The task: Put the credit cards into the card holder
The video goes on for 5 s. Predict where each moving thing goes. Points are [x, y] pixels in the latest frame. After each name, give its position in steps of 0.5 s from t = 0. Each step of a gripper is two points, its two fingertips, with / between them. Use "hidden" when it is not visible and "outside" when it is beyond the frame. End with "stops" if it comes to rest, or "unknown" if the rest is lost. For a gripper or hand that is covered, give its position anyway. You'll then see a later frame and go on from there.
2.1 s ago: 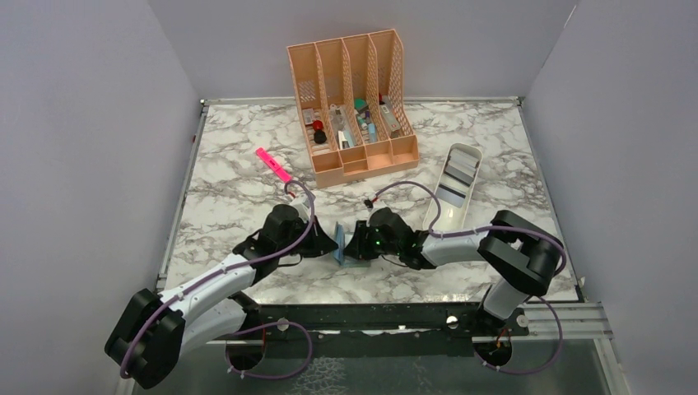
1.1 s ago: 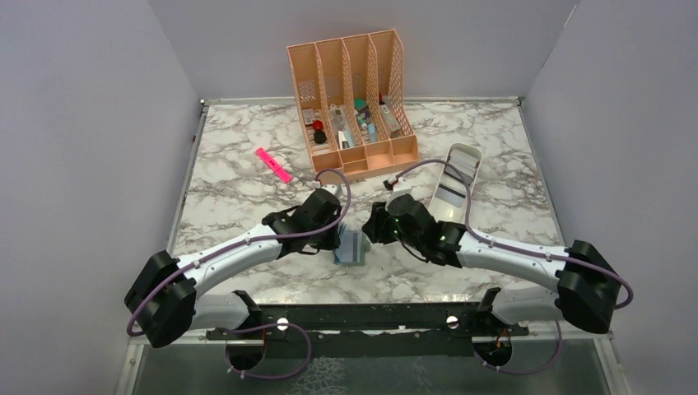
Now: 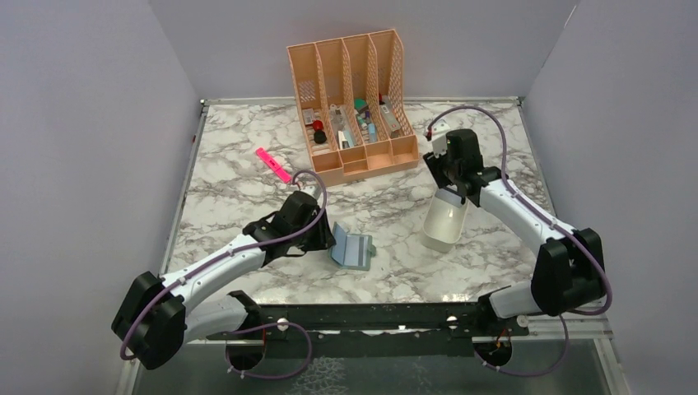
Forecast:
grey card with black stripe: hidden hidden hidden hidden hidden hidden [454, 163] [419, 188] [380, 218] [359, 237] [355, 244]
robot's right gripper: [439, 174]/[455, 165] [451, 176]/[465, 165] [458, 174]/[467, 165] [461, 170]/[466, 166] [464, 166]/[466, 164] [461, 164]/[461, 164] [457, 160]/[457, 160] [417, 185]/[417, 185] [384, 217]/[384, 217] [360, 235]/[360, 235] [358, 239]/[358, 239]

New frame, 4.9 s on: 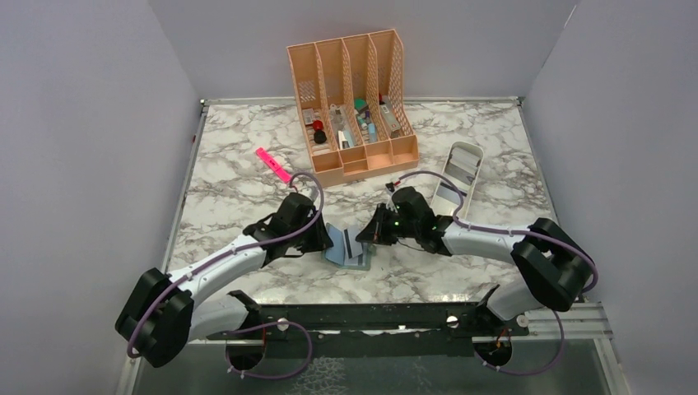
grey card with black stripe: [354, 242] [360, 249] [358, 248] [356, 249] [354, 252] [352, 255] [349, 255] [346, 255] stops
robot's right gripper: [357, 239]/[357, 239] [364, 245]/[364, 245] [361, 244]/[361, 244] [361, 246]/[361, 246] [359, 249]/[359, 249] [355, 251]/[356, 251] [352, 253]/[353, 253] [346, 253]/[349, 254] [347, 251]/[355, 252] [339, 252]/[346, 253] [339, 251]/[349, 252]

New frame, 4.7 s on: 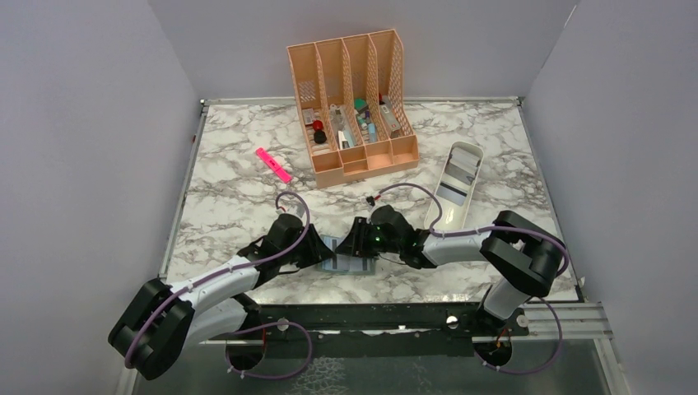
robot's left gripper: [325, 257]/[333, 253] [325, 257]/[333, 254] [326, 257]/[334, 254] [327, 257]/[335, 254] [329, 255]/[333, 254] [332, 245]/[335, 244] [332, 248]/[335, 247] [334, 244]/[338, 244] [337, 246]/[341, 246] [335, 248]/[342, 247] [322, 245]/[334, 243]
robot's right gripper: [336, 251]/[343, 251] [339, 251]/[351, 252] [334, 250]/[345, 252] [328, 248]/[337, 250] [342, 229]/[354, 226] [400, 171]/[416, 166] [441, 154]/[456, 147] [458, 171]/[470, 163] [457, 180]/[467, 171] [456, 177]/[463, 168] [462, 170]/[466, 165]

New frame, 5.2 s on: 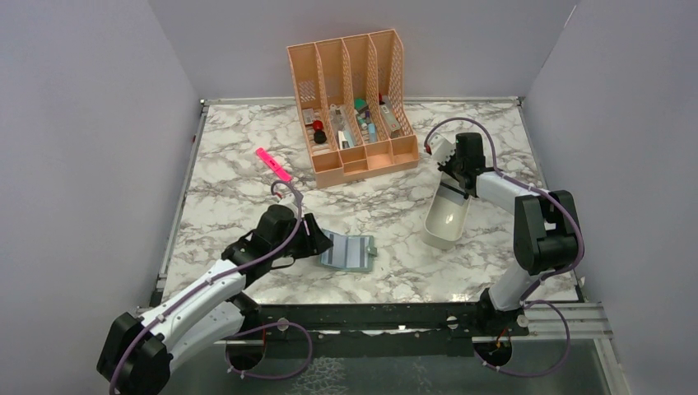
silver printed card: hidden hidden hidden hidden hidden [420, 168] [400, 187] [367, 220] [360, 222] [357, 220] [347, 229]
robot's left gripper: [319, 245]/[332, 243] [317, 240]/[331, 238] [317, 240]/[331, 238] [317, 240]/[331, 238] [317, 240]/[331, 238] [324, 240]/[338, 239] [345, 225]/[353, 224] [352, 213]/[357, 211] [351, 219]/[354, 216] [353, 219]/[353, 219] [344, 226]/[344, 226]
robot's right gripper: [463, 169]/[466, 166] [462, 171]/[467, 164] [464, 170]/[466, 166] [466, 167]/[467, 167] [465, 168]/[465, 168] [450, 155]/[450, 155] [411, 189]/[411, 189] [371, 224]/[371, 224] [367, 221]/[367, 221] [367, 219]/[367, 219] [373, 220]/[375, 223]

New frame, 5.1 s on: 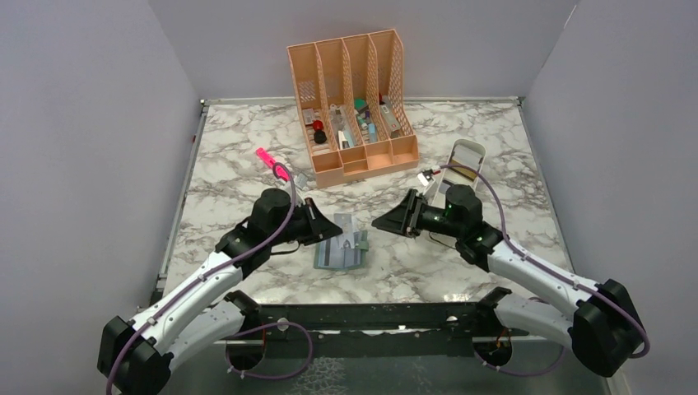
silver printed card: [345, 231] [336, 247] [333, 252] [332, 251] [332, 250] [334, 250] [336, 251] [339, 252] stops
robot's left gripper: [341, 229]/[341, 229] [327, 246]/[327, 246] [326, 250]/[326, 250] [327, 250]/[327, 250] [328, 248]/[328, 248] [332, 248]/[332, 248] [336, 249]/[336, 249] stops
robot's right gripper: [373, 223]/[377, 225] [354, 240]/[360, 241] [349, 241]/[355, 241] [358, 248]/[364, 247] [364, 246]/[368, 245] stops

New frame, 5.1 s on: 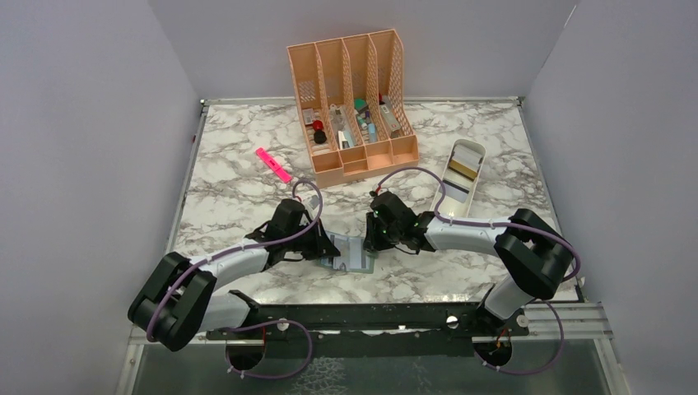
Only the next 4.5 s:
robot's left gripper: [339, 252]/[339, 252] [341, 247]/[341, 247] [340, 249]/[340, 249] [342, 250]/[342, 250] [340, 251]/[344, 250] [342, 251]/[344, 250] [342, 251]/[344, 251] [344, 253]/[349, 252] [339, 251]/[353, 249] [346, 251]/[355, 251]

